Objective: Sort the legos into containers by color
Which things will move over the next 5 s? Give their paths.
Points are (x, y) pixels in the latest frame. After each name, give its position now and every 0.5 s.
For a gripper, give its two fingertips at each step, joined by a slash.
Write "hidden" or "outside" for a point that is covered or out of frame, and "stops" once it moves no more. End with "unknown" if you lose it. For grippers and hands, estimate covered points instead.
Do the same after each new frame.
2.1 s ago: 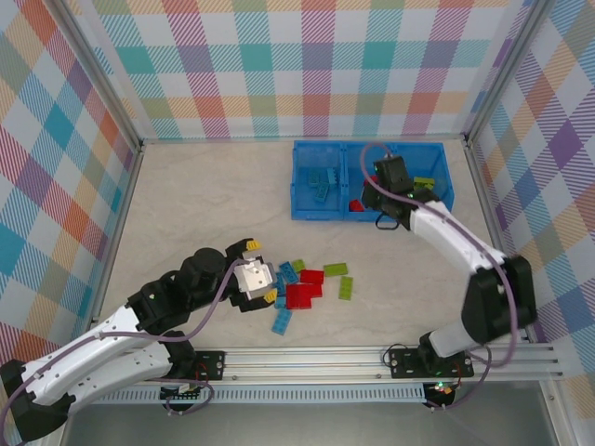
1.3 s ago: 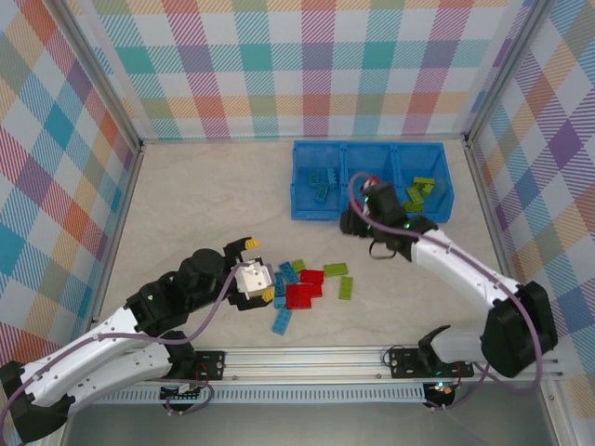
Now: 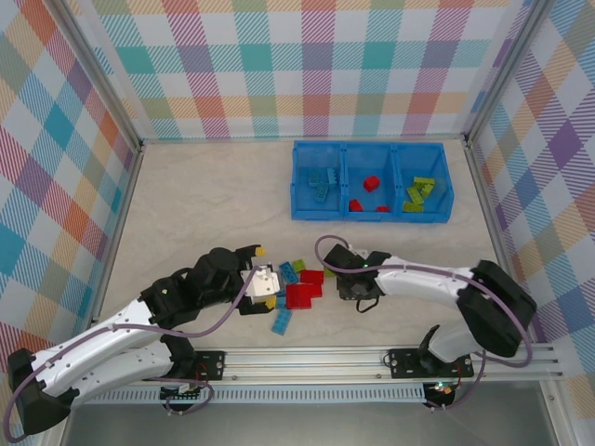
long blue brick: (282, 321) (282, 321) (282, 321) hidden hidden hidden hidden hidden hidden hidden (302, 195)
robot's left gripper: (266, 256)/(274, 294) (260, 247)/(274, 285) (255, 242)/(273, 279) (258, 237)/(281, 269) (274, 294)/(305, 310) (274, 319)/(294, 328) (282, 313)/(290, 318) (304, 212)/(312, 214) (315, 173)/(326, 175) (296, 185)/(313, 188) (231, 230)/(252, 247)
robot's right gripper: (348, 288)/(357, 288) (393, 211)/(402, 214) (414, 176)/(430, 184) (355, 198)/(375, 201) (338, 258)/(365, 257) (337, 254)/(364, 253) (336, 250)/(363, 249) (333, 237)/(357, 235) (337, 240)/(360, 240) (332, 254)/(357, 252) (306, 277)/(328, 258)

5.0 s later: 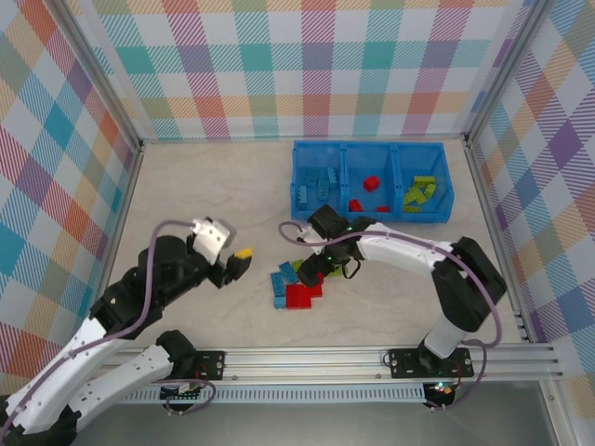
long red brick: (311, 277) hidden (311, 274) (312, 269) (312, 269) (321, 252) (343, 209) (360, 191) stops
robot's left gripper: (231, 231)/(251, 249) (238, 251)/(255, 283) (242, 254)/(258, 290) (243, 255)/(259, 292) (245, 256)/(260, 294) (246, 257)/(260, 295) (249, 260)/(262, 299) (243, 253)/(262, 287) (246, 255)/(262, 291) (250, 261)/(263, 299) (249, 263)/(262, 301)
robot's right gripper: (306, 277)/(327, 258) (310, 282)/(325, 266) (309, 278)/(319, 266) (314, 269)/(318, 264) (314, 260)/(325, 251) (305, 274)/(315, 265) (325, 227)/(334, 224) (362, 171)/(375, 173) (333, 206)/(350, 204) (326, 307)/(332, 281) (322, 307)/(318, 278)

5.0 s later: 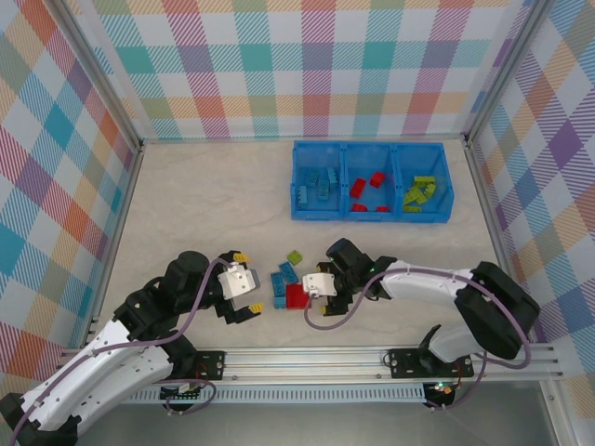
small red brick: hidden (316, 291) hidden hidden hidden hidden hidden (375, 202) stops
robot's left gripper: (249, 263)/(262, 301) (250, 264)/(262, 301) (250, 264)/(261, 301) (249, 264)/(261, 302) (248, 263)/(261, 300) (245, 242)/(271, 267) (264, 244)/(289, 269) (267, 249)/(290, 276) (278, 254)/(296, 285) (302, 263)/(315, 299) (283, 241)/(312, 264)
robot's right gripper: (322, 307)/(318, 278) (317, 296)/(316, 284) (314, 268)/(315, 258) (353, 178)/(363, 172) (357, 176)/(374, 175) (352, 208)/(369, 210) (336, 272)/(357, 272) (332, 269)/(354, 274) (346, 273)/(354, 277) (411, 211)/(418, 216) (412, 189)/(427, 198)

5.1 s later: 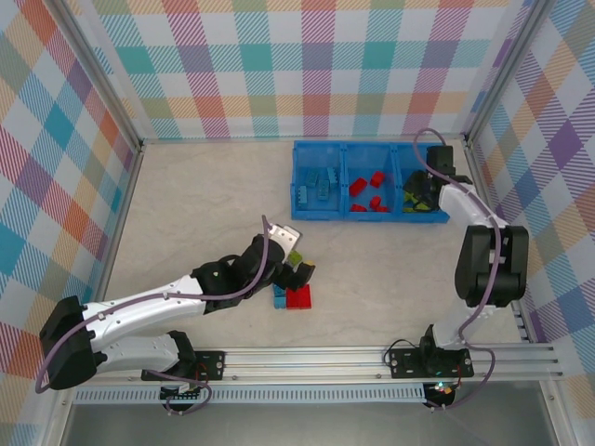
long blue brick: (278, 284) (278, 284) (278, 284) (278, 284) (277, 284) (285, 257) hidden hidden (307, 185) stops
robot's left gripper: (276, 242)/(307, 261) (247, 248)/(280, 251) (251, 271)/(280, 270) (267, 277)/(275, 276) (270, 280)/(272, 279) (273, 257)/(273, 257) (312, 173)/(312, 173) (303, 164)/(322, 165) (271, 205)/(295, 223) (254, 267)/(263, 307) (250, 271)/(257, 311)
robot's right gripper: (412, 186)/(427, 196) (353, 212)/(370, 215) (337, 248)/(356, 249) (336, 245)/(355, 247) (334, 245)/(353, 248) (331, 245)/(349, 246) (338, 241)/(357, 241) (339, 242)/(359, 243) (322, 259)/(342, 258) (288, 296)/(310, 290) (299, 298)/(314, 295)

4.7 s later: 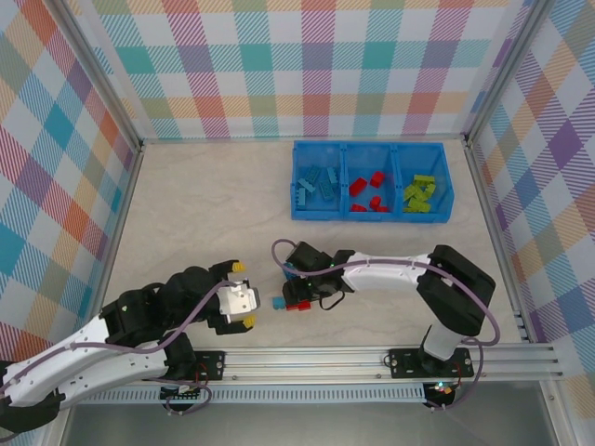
long red brick: (304, 296) (301, 296) (317, 291) (329, 288) (335, 285) hidden (369, 196) stops
robot's left gripper: (246, 272)/(254, 312) (251, 271)/(258, 312) (251, 272)/(257, 312) (251, 272)/(257, 313) (253, 275)/(258, 316) (254, 270)/(263, 310) (248, 260)/(265, 297) (264, 250)/(297, 254) (275, 266)/(301, 261) (281, 273)/(289, 271) (302, 212)/(311, 211)
robot's right gripper: (290, 296)/(309, 291) (300, 300)/(314, 297) (303, 292)/(314, 290) (315, 283)/(340, 282) (334, 280)/(339, 280) (366, 187)/(373, 188) (361, 172)/(378, 175) (326, 241)/(348, 239) (332, 256)/(360, 254) (331, 257)/(359, 255) (335, 248)/(363, 246)

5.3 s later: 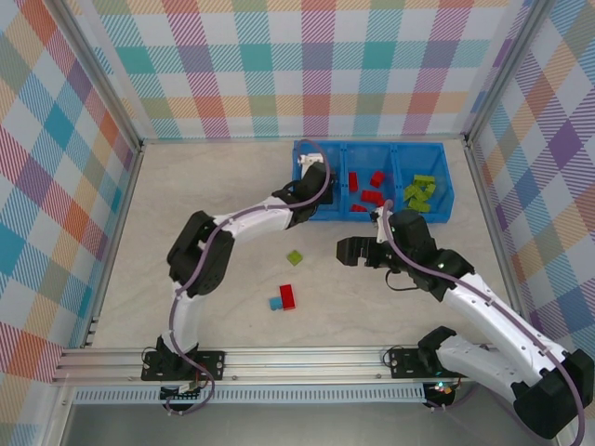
small green brick: (295, 257) (295, 257) (295, 257) hidden hidden hidden hidden hidden hidden (416, 192) (416, 192)
robot's left gripper: (313, 182)/(322, 182) (308, 176)/(326, 176) (271, 197)/(296, 214) (243, 270)/(253, 310) (250, 289)/(250, 329) (249, 278)/(255, 318) (241, 241)/(266, 273) (229, 238)/(261, 260) (231, 237)/(264, 252) (245, 251)/(264, 286) (255, 280)/(260, 319)
robot's right gripper: (338, 248)/(365, 247) (338, 250)/(365, 250) (312, 263)/(340, 257) (287, 265)/(307, 254) (291, 260)/(298, 256) (305, 236)/(313, 232) (412, 186)/(420, 188) (414, 184)/(427, 192) (384, 186)/(400, 192) (300, 272)/(317, 270) (276, 285)/(297, 283)

